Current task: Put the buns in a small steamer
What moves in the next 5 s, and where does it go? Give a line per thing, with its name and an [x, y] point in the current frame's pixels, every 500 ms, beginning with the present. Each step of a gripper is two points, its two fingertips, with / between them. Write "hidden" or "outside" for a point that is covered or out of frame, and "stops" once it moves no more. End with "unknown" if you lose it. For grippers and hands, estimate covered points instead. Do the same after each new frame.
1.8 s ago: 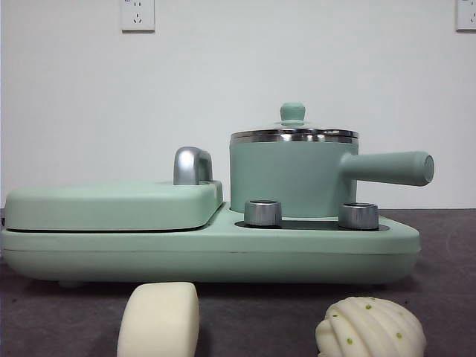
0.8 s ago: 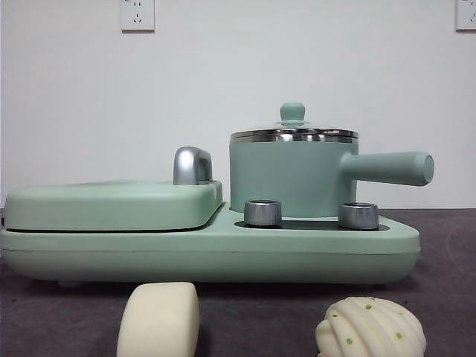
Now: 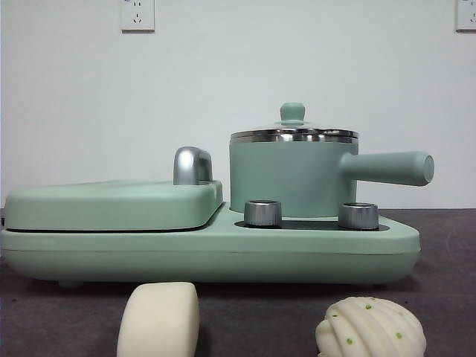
glass lid with green knob: [294, 126] [294, 126] [294, 126] [294, 126] [294, 126] [294, 126] [294, 126] [293, 126] [292, 126] [271, 100] [185, 92]
left gripper: outside [89, 31]/[137, 3] [151, 79]/[199, 36] [210, 106]/[258, 72] [249, 96]/[297, 67] [272, 101]/[320, 81] [276, 123]/[316, 113] [280, 121]/[307, 117] [282, 120]/[306, 116] [260, 86]/[285, 83] [176, 78]/[199, 78]

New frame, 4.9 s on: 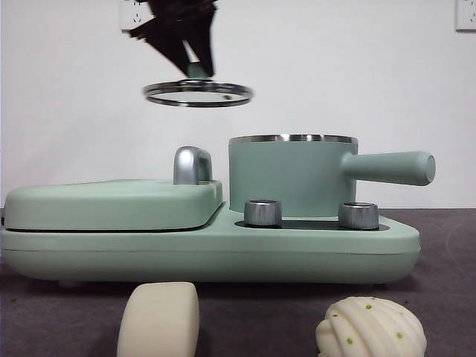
glass lid with green knob: [198, 91] [134, 97] [113, 97] [109, 97] [109, 97] [109, 97] [109, 97] [109, 97] [109, 97] [117, 97] [124, 97]
plain white bun: [159, 324] [159, 324] [159, 324] [158, 295] [184, 176] [269, 114] hidden hidden hidden hidden hidden
left gripper: [189, 77]/[212, 76] [127, 84]/[149, 84] [107, 86]/[128, 86] [103, 86]/[123, 86] [103, 86]/[123, 86] [103, 86]/[123, 86] [103, 86]/[123, 86] [103, 86]/[123, 86] [103, 86]/[123, 86] [110, 86]/[132, 86] [118, 86]/[139, 86]
right gripper: outside [249, 42]/[332, 115] [96, 254]/[220, 266] [128, 285]/[197, 283] [172, 155]/[211, 161] [262, 111]/[285, 117] [258, 145]/[294, 150] [249, 100]/[301, 111] [279, 0]/[338, 4] [329, 115]/[411, 117] [338, 262]/[422, 256]

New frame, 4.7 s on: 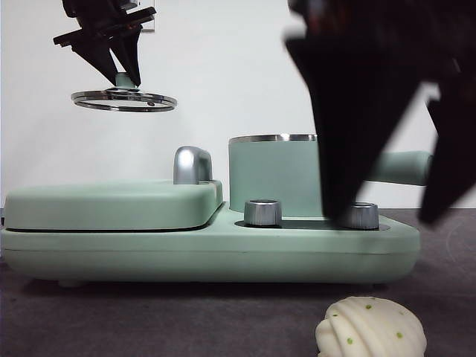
glass lid with green knob: [124, 97] [124, 97] [124, 97] [124, 97] [124, 97] [124, 97] [124, 97] [157, 95] [215, 87] [279, 76] [294, 99]
swirled bun with green specks: [370, 332] [369, 333] [346, 283] [311, 112] [312, 119] hidden hidden hidden hidden hidden hidden
left gripper: [118, 86]/[139, 86] [118, 86]/[139, 86] [118, 86]/[139, 86] [118, 86]/[139, 86] [118, 86]/[139, 86] [118, 86]/[139, 86] [118, 86]/[139, 86] [149, 82]/[171, 81] [205, 73]/[229, 71] [266, 62]/[292, 58] [281, 86]/[308, 81]
right gripper: [333, 222]/[427, 223] [342, 297]/[417, 286] [326, 286]/[383, 273] [295, 101]/[338, 101] [301, 113]/[328, 111] [304, 150]/[327, 149] [289, 142]/[334, 144] outside outside outside outside

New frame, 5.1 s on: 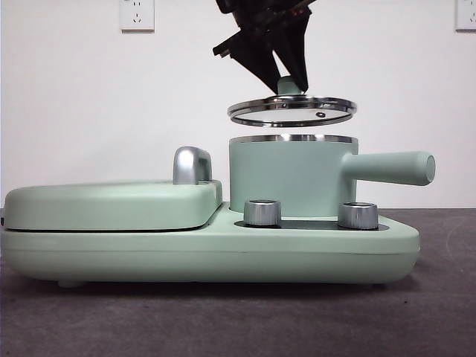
glass lid with green knob: [292, 108] [295, 120] [293, 126] stops
left gripper: [279, 94]/[306, 91] [283, 108]/[309, 105] [280, 120]/[308, 116] [260, 123]/[321, 107] outside outside outside outside outside outside outside

